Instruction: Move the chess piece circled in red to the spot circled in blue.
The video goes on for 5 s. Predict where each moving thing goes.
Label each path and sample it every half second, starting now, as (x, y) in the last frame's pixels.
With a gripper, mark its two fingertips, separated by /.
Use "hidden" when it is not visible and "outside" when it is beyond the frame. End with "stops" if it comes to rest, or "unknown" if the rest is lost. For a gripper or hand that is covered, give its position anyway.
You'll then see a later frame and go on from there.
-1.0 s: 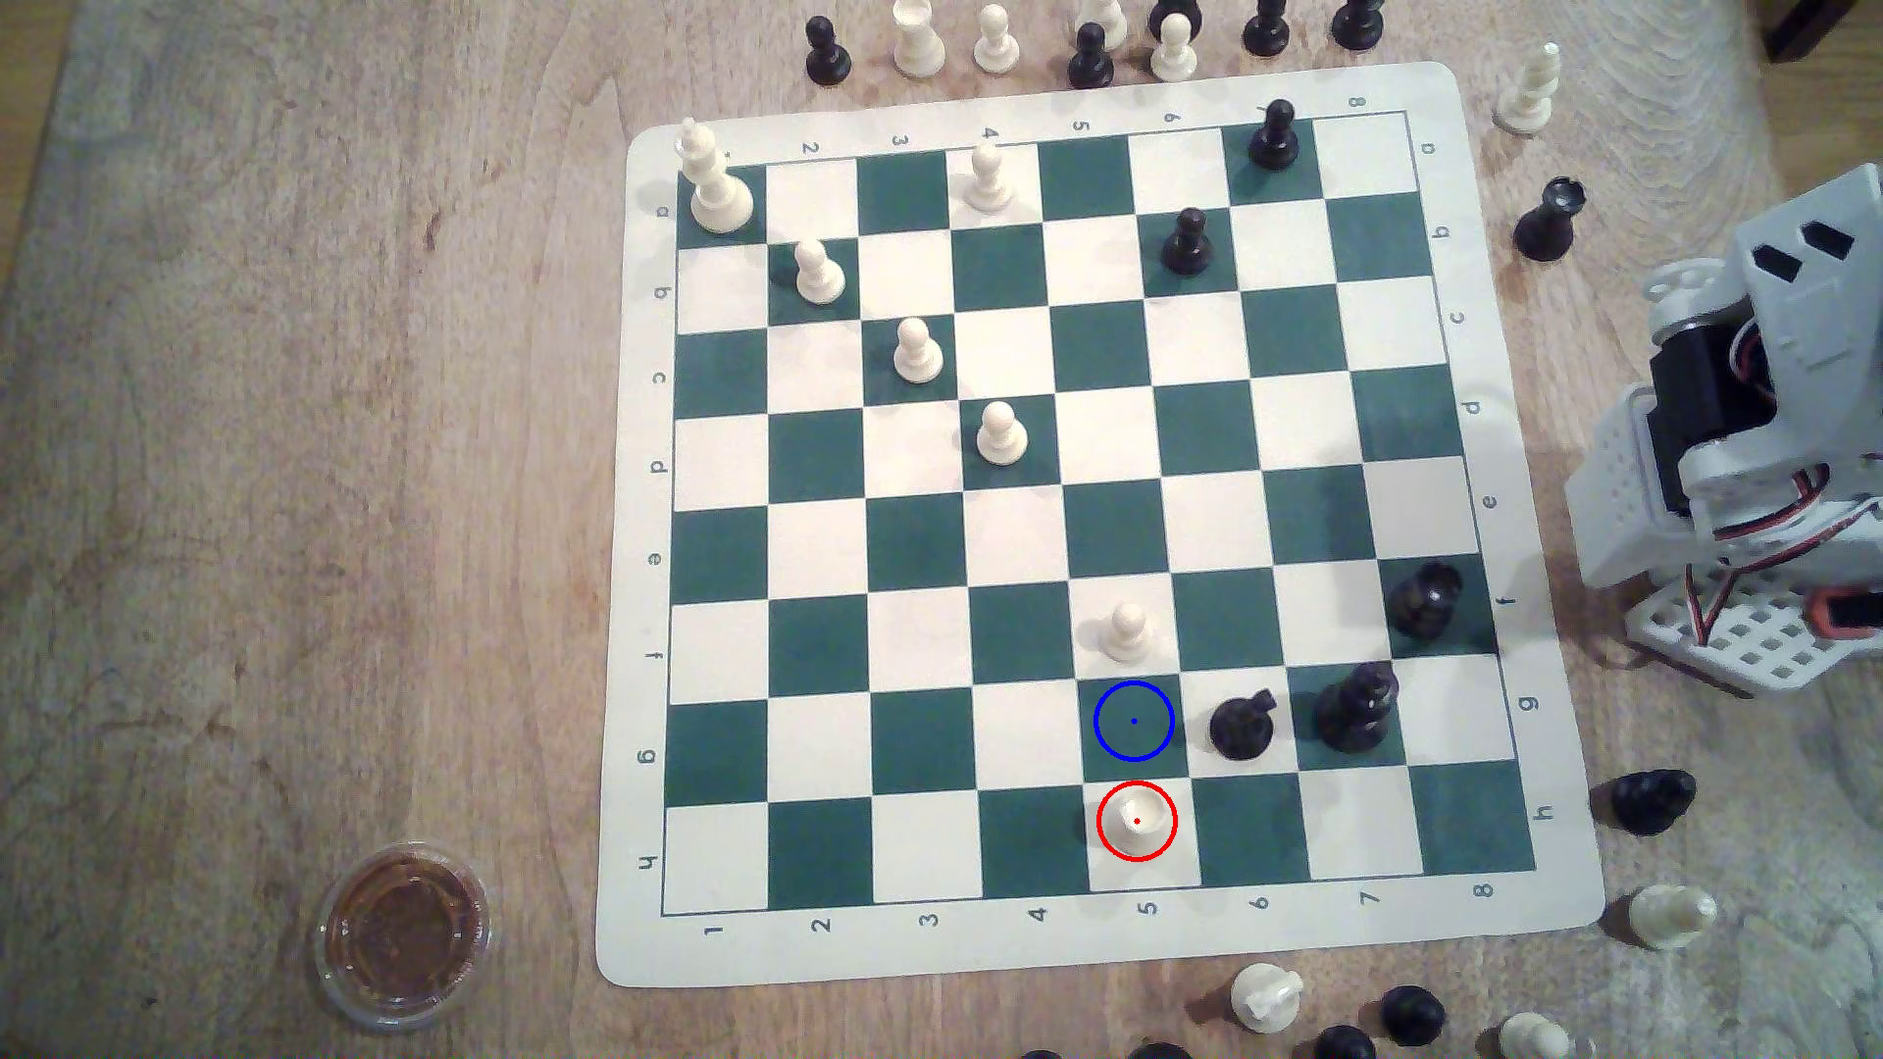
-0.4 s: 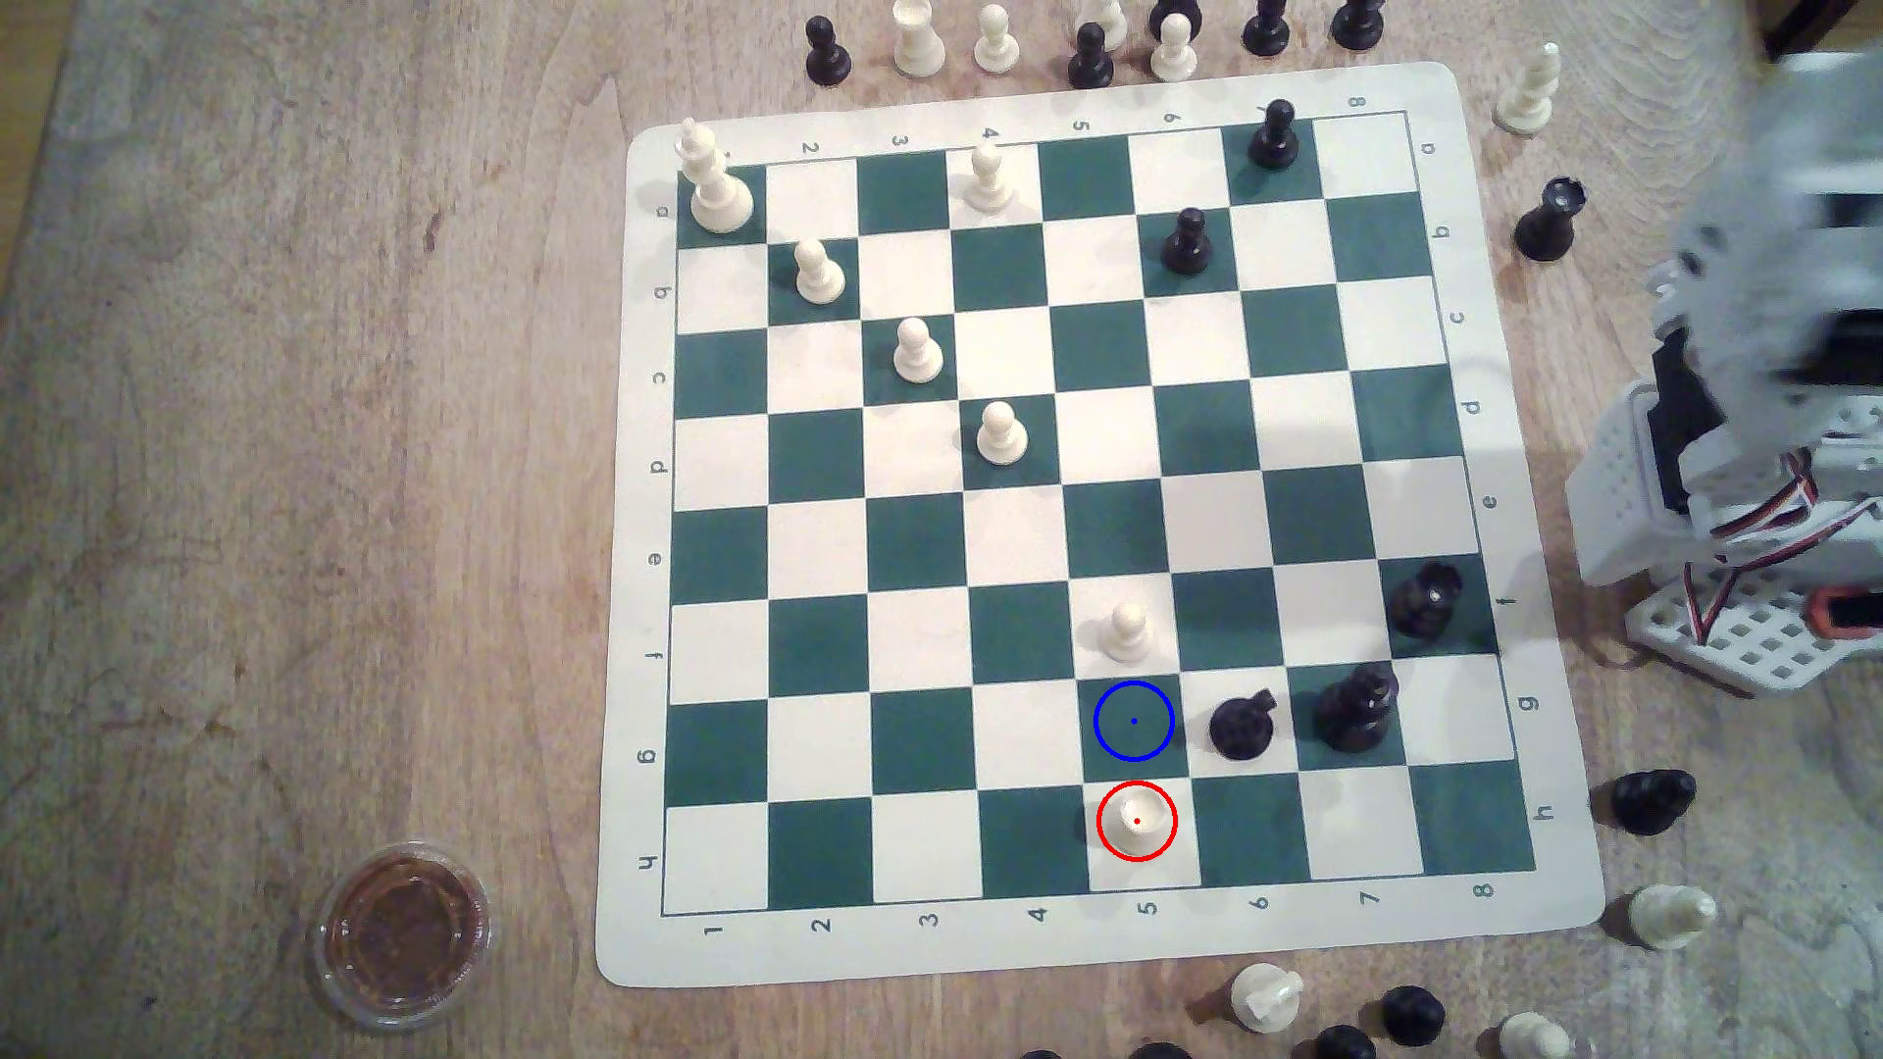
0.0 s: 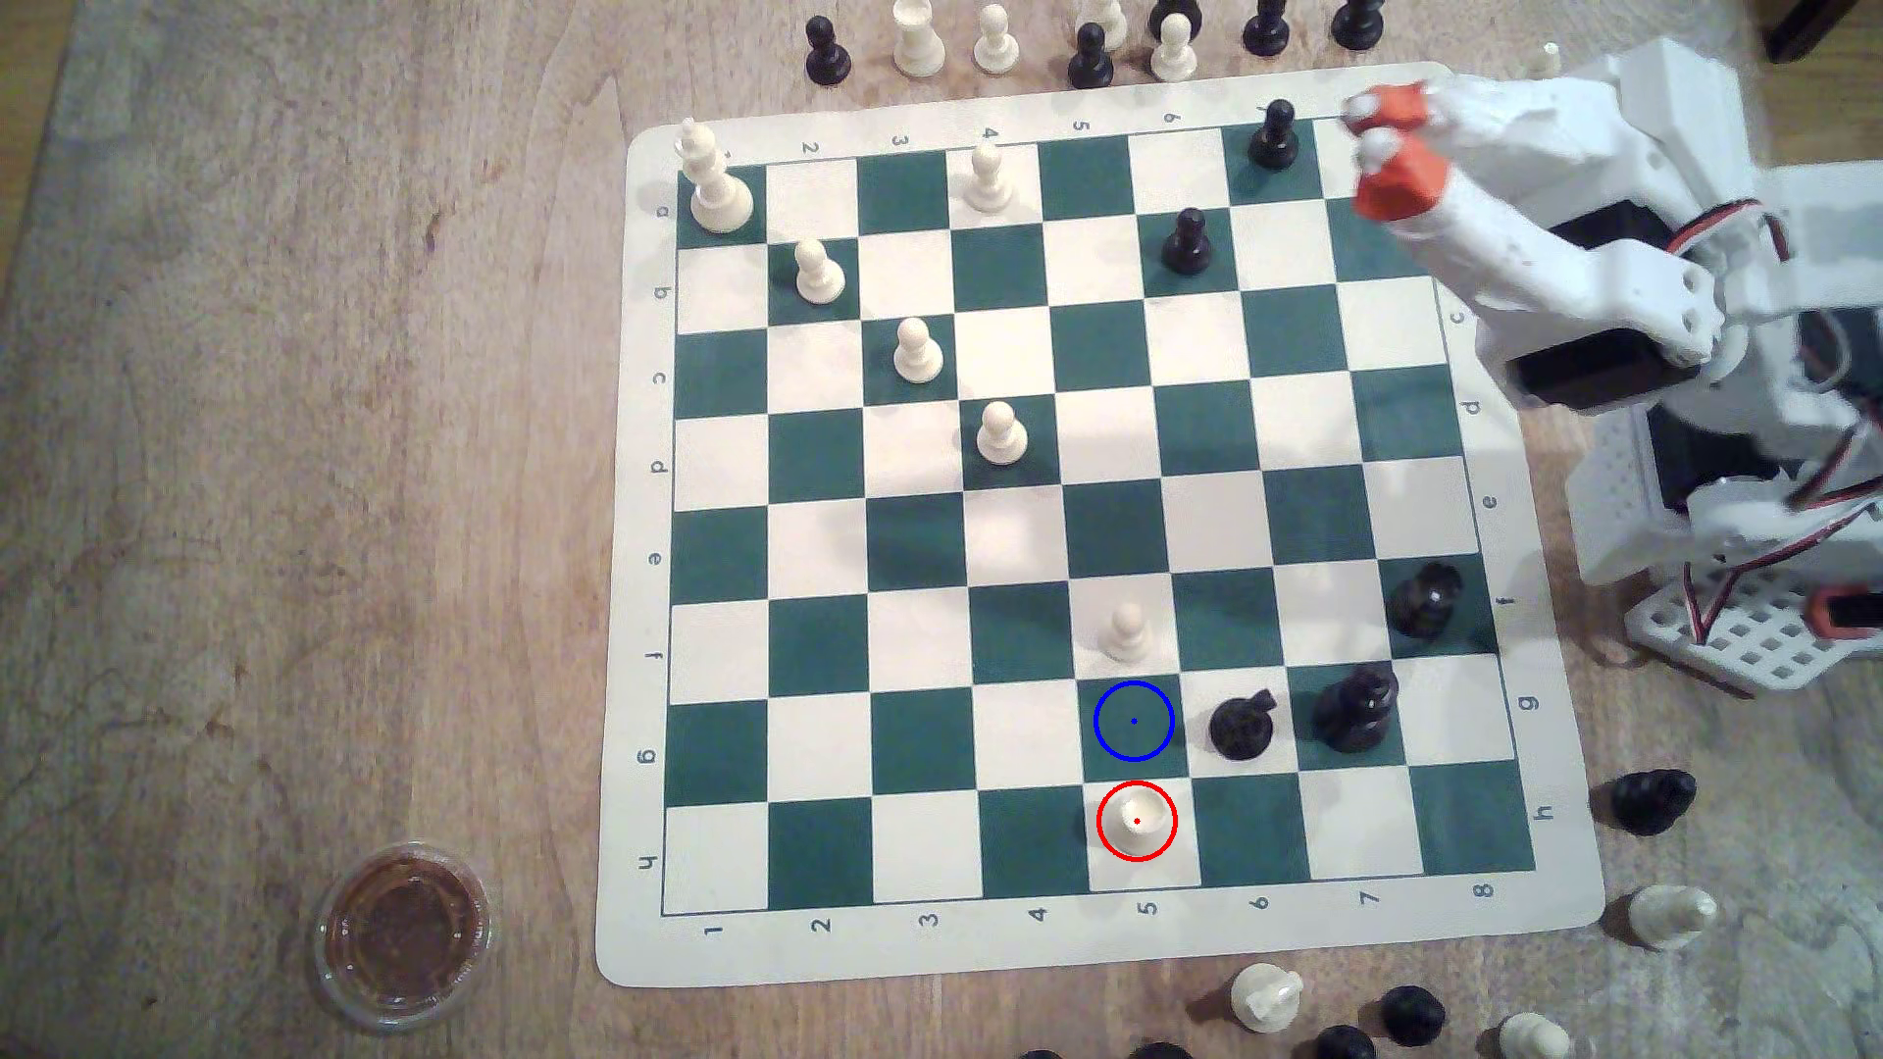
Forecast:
gripper: (1285, 180)/(1284, 181) (1214, 483)/(1214, 484) (1278, 713)/(1309, 689) (1228, 791)/(1261, 762) (1197, 809)/(1234, 776) (1155, 820)/(1186, 795) (1148, 818)/(1179, 792) (1139, 824)/(1166, 801) (1146, 840)/(1166, 822) (1140, 804)/(1160, 789) (1135, 739)/(1155, 726)

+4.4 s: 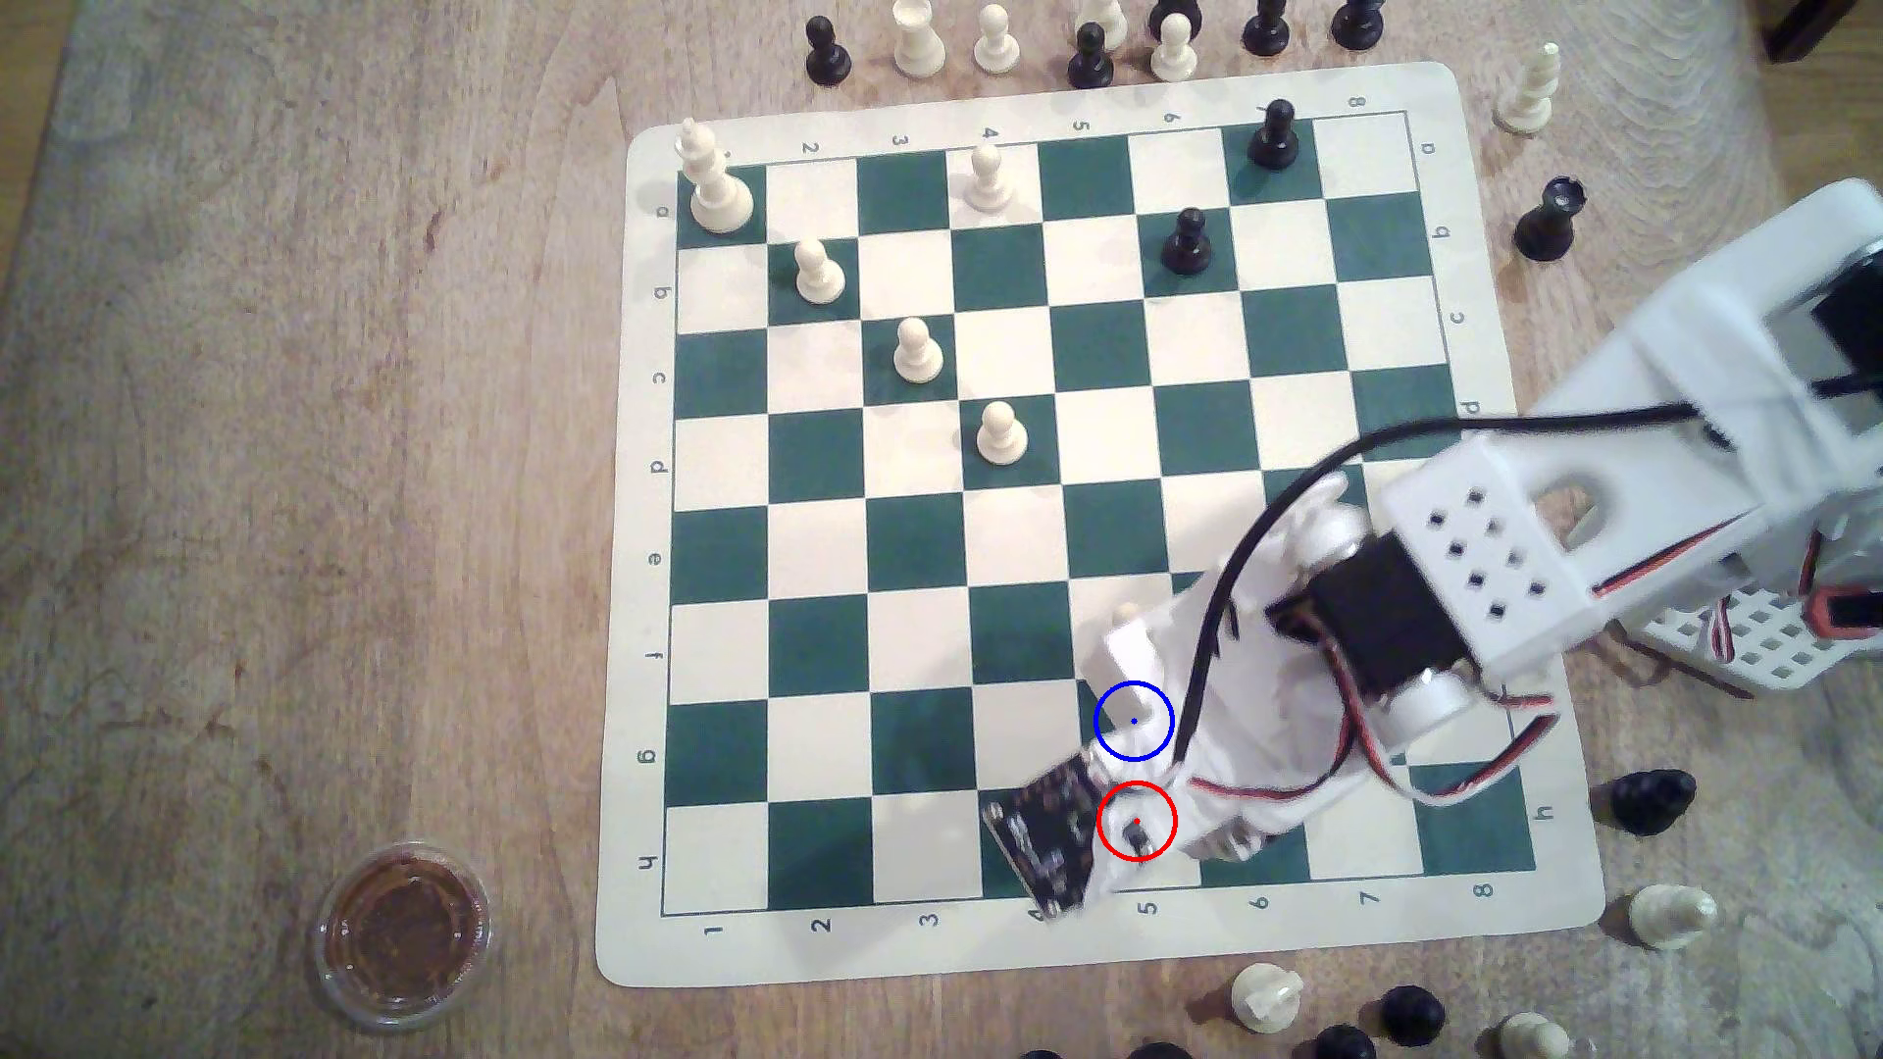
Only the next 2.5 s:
gripper: (1159, 823)/(1178, 807) (1131, 750)/(1151, 736) (1120, 747)/(1141, 733) (1126, 741)/(1147, 727) (1144, 731)/(1183, 705) (1173, 684)/(1223, 653)

